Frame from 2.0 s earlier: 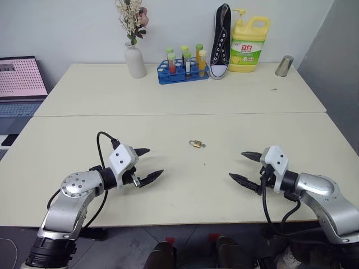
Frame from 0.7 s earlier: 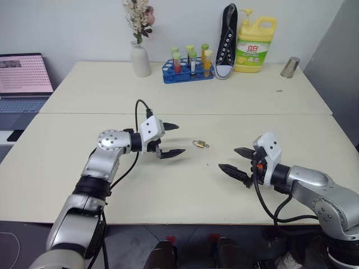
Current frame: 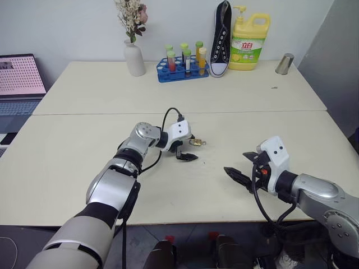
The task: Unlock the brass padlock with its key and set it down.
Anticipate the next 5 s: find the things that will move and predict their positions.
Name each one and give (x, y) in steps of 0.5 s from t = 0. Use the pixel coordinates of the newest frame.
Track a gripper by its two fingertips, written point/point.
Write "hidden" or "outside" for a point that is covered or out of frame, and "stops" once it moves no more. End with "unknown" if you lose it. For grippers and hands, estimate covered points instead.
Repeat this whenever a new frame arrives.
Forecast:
brass padlock: (196, 142) (198, 142) (199, 144) (193, 153) (181, 167) (176, 172) (172, 175) (174, 176) (176, 177) (184, 167) (188, 159)
small silver key: (204, 143) (206, 143) (206, 144) (201, 153) (190, 167) (185, 172) (182, 175) (183, 176) (185, 177) (193, 167) (197, 160)
left gripper: (195, 137)/(198, 157) (196, 136)/(201, 155) (199, 140)/(202, 151) (194, 150)/(195, 157) (182, 162)/(182, 173) (176, 164)/(177, 180) (172, 166)/(173, 188) (177, 170)/(177, 184) (181, 174)/(181, 182) (188, 162)/(188, 171) (192, 154)/(191, 163)
right gripper: (243, 154)/(224, 167) (243, 155)/(224, 168) (244, 155)/(224, 167) (240, 157)/(221, 172) (233, 160)/(218, 179) (231, 162)/(216, 181) (228, 163)/(214, 183) (226, 164)/(213, 184) (224, 163)/(210, 185) (213, 155)/(201, 175) (205, 150)/(194, 169)

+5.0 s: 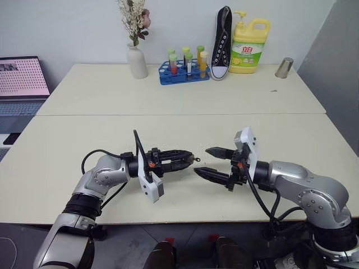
brass padlock: (188, 159) (189, 160) (190, 161) (190, 159) (189, 157) (189, 157) (190, 157) (191, 155) (190, 153) (191, 150) (195, 150)
left gripper: (192, 154)/(191, 163) (194, 154)/(192, 164) (195, 155)/(193, 165) (195, 153)/(193, 163) (193, 152)/(191, 161) (194, 151)/(192, 161) (195, 151)/(193, 161) (195, 151)/(192, 161) (193, 151)/(192, 165) (187, 149)/(188, 163) (182, 141)/(181, 143)
right gripper: (205, 150)/(194, 169) (199, 156)/(195, 163) (198, 159)/(196, 161) (198, 158)/(196, 160) (196, 156)/(195, 158) (196, 154)/(194, 158) (199, 148)/(193, 160) (192, 152)/(190, 159) (193, 152)/(190, 158) (196, 150)/(192, 156) (200, 149)/(197, 155)

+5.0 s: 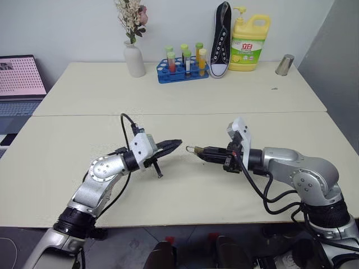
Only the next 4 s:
brass padlock: (195, 150) (193, 152) (193, 152) (193, 154) (194, 154) (194, 153) (193, 152) (196, 154) (193, 157)
left gripper: (182, 141)/(181, 143) (188, 146)/(187, 149) (186, 146)/(185, 149) (190, 151)/(189, 155) (192, 153)/(191, 156) (191, 150)/(190, 152) (186, 154)/(186, 156) (169, 168)/(172, 184) (172, 157)/(177, 187)
right gripper: (200, 149)/(197, 155) (199, 150)/(195, 156) (199, 151)/(194, 157) (199, 151)/(195, 157) (199, 152)/(195, 159) (199, 152)/(194, 159) (199, 152)/(195, 159) (201, 154)/(197, 160) (197, 158)/(194, 163)

